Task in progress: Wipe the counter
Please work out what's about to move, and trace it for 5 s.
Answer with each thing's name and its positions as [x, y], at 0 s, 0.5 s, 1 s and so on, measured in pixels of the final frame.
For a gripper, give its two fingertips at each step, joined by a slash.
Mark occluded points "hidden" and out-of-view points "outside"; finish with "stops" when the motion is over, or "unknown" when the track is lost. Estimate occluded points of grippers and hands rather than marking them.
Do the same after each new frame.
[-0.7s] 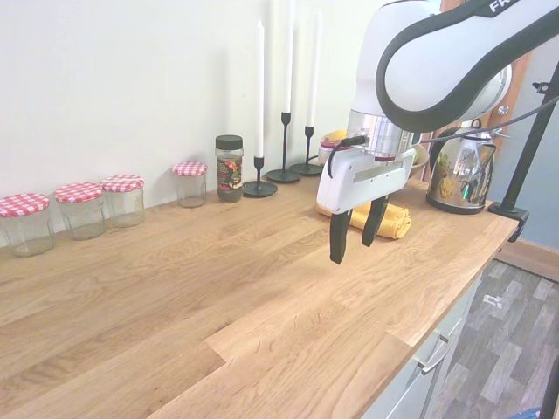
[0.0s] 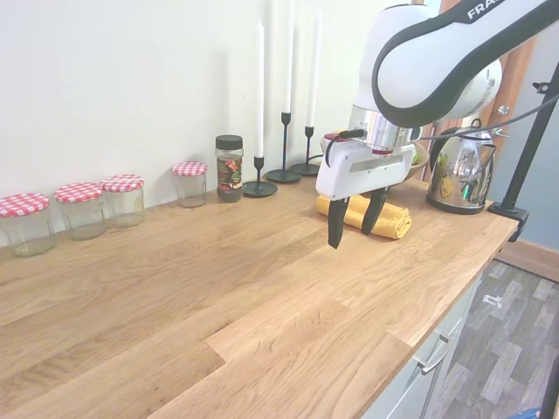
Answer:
rolled yellow towel: [364, 215] [364, 215] [364, 215] [364, 215] [364, 215] [364, 215] [364, 214] [363, 213] [362, 211] [339, 218] [296, 236]
robot gripper: [334, 247]/[366, 234] [344, 231]/[374, 221] [354, 216]/[383, 208] [361, 206]/[389, 200] [359, 214]/[387, 206] [358, 216]/[387, 207] [359, 215]/[383, 206] [361, 215]/[379, 206] [363, 215]/[375, 205] [340, 222]/[353, 211] [298, 240]/[312, 226]

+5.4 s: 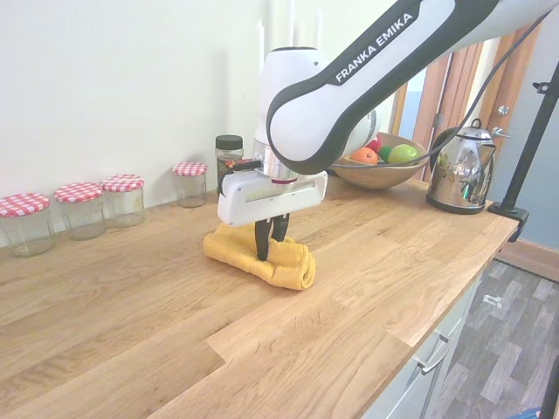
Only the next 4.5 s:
rolled yellow towel: [259, 256] [218, 276] [187, 289] [206, 272] [261, 239] [300, 224] [325, 218] [349, 211] stops
robot gripper: [262, 259]/[277, 244] [222, 280]/[238, 262] [192, 293]/[209, 273] [210, 276]/[225, 258] [264, 244]/[278, 229] [301, 229]/[314, 215] [326, 222]/[338, 209] [351, 215]/[362, 203] [351, 213]/[370, 203] [365, 209]/[392, 207]

